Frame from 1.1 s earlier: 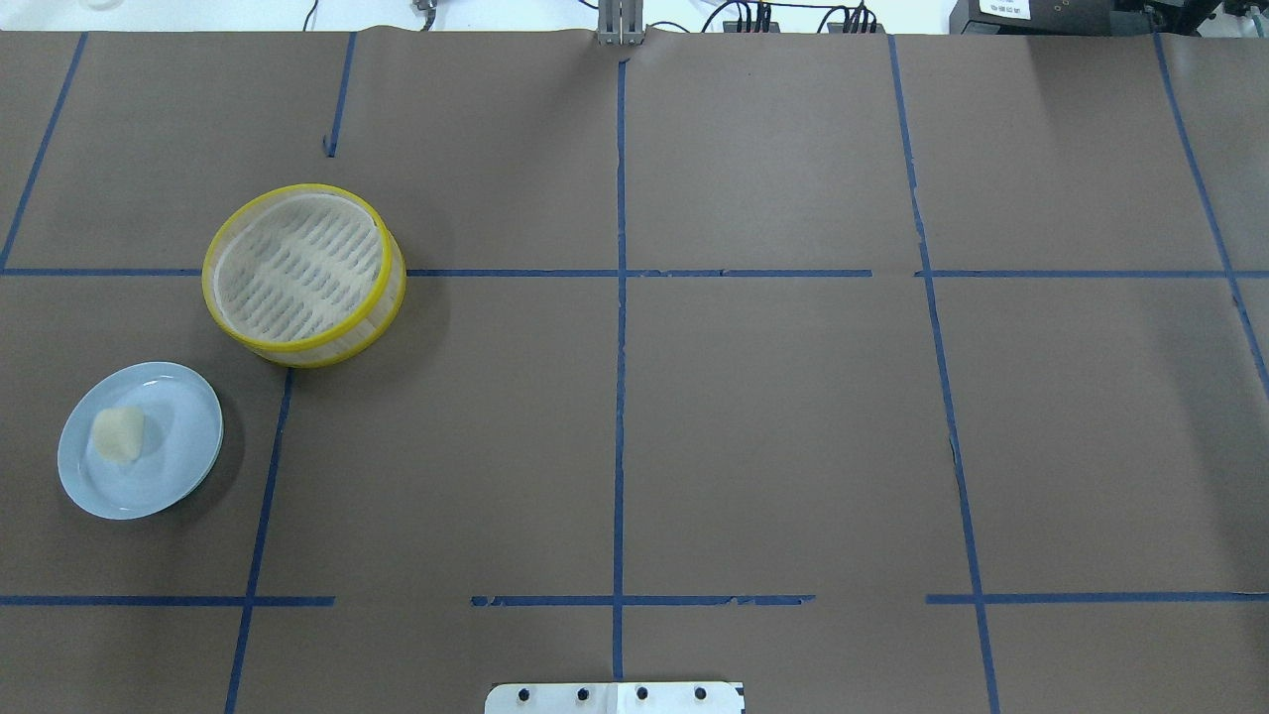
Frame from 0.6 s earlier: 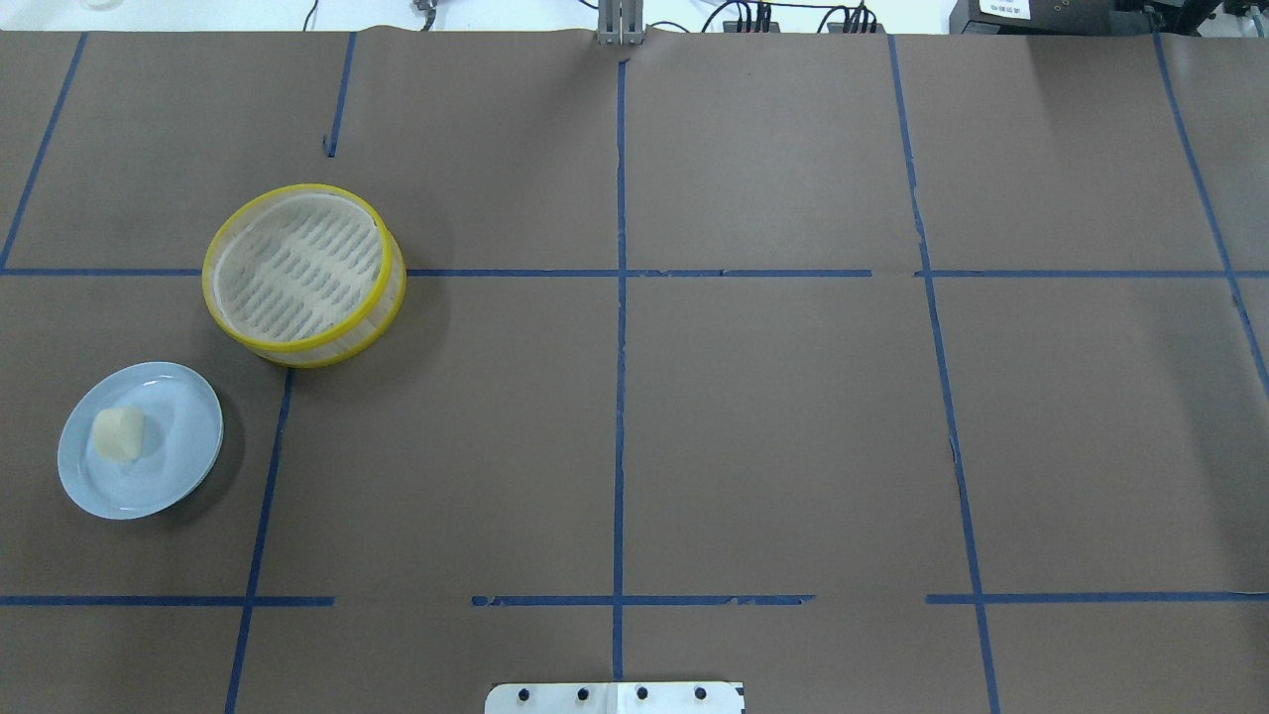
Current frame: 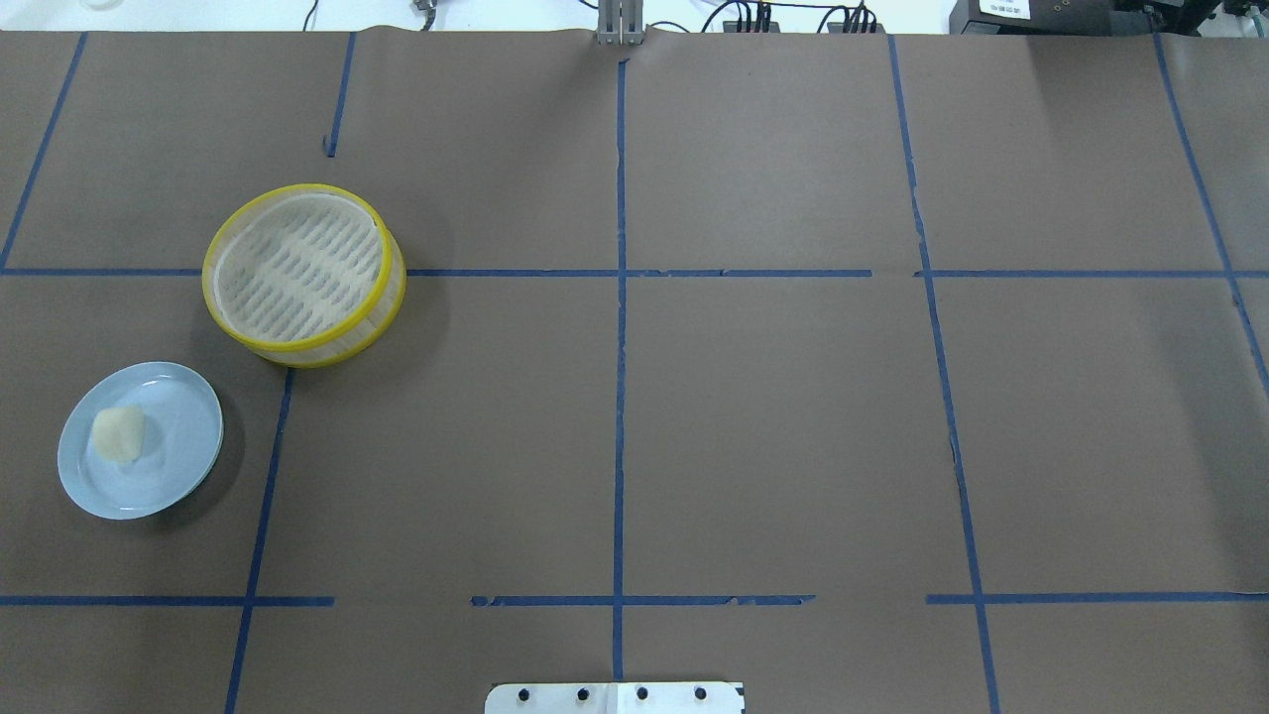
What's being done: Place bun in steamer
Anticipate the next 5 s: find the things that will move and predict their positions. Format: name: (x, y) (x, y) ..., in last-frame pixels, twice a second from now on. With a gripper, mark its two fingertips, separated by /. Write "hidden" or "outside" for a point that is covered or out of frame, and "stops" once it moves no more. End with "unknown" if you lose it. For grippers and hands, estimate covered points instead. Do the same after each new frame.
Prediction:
white bun: (119, 434) (119, 434) (119, 434) (119, 434) (119, 434) (119, 434) (119, 434) (126, 428) (160, 365) (223, 256) (277, 255)
robot's left gripper: outside outside outside/(55, 335) (28, 391)/(104, 377) (67, 423)/(138, 410) (82, 431)/(145, 420) (91, 436)/(150, 425) (117, 433)/(146, 428) (148, 367)/(154, 365) (231, 242)/(237, 241) (280, 253)/(287, 252)

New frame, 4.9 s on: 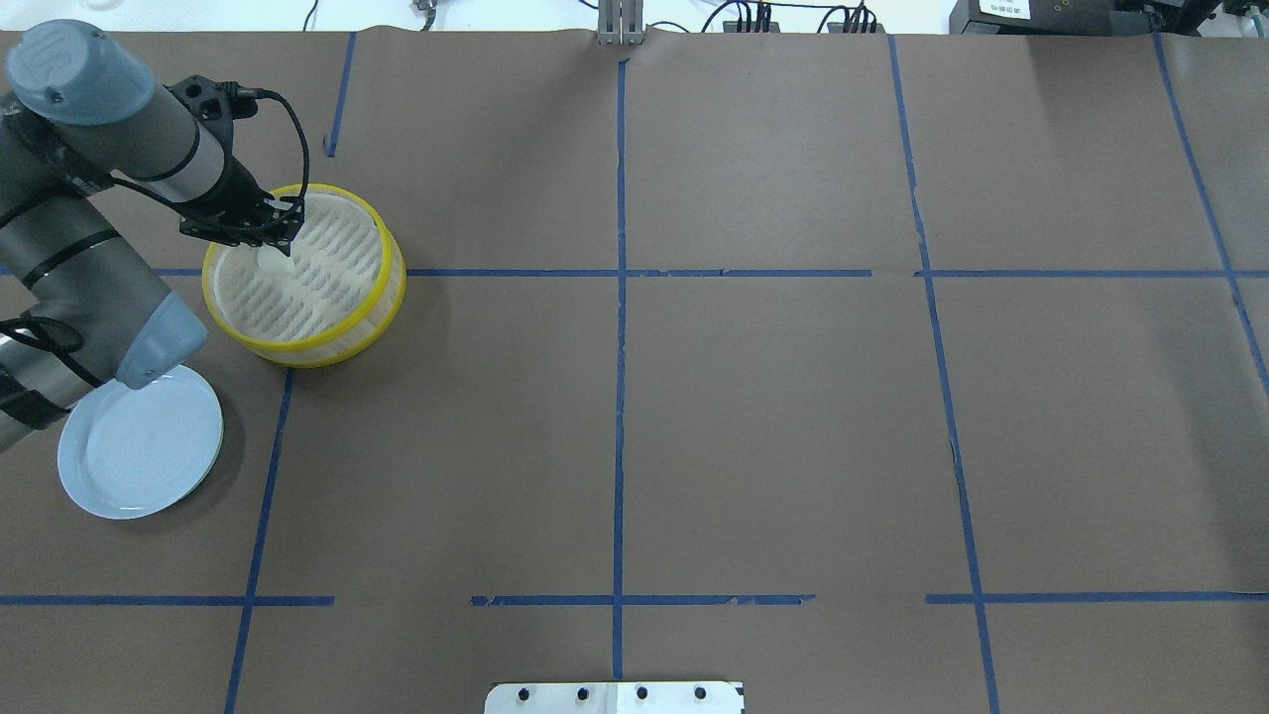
white bun: (274, 252) (296, 278) stops
robot's left gripper: (276, 249)/(282, 249) (297, 274)/(308, 273) (293, 281)/(312, 280) (286, 283)/(311, 282) (279, 285)/(313, 283) (269, 280)/(316, 278) (174, 204)/(252, 202) outside/(17, 154) outside outside outside

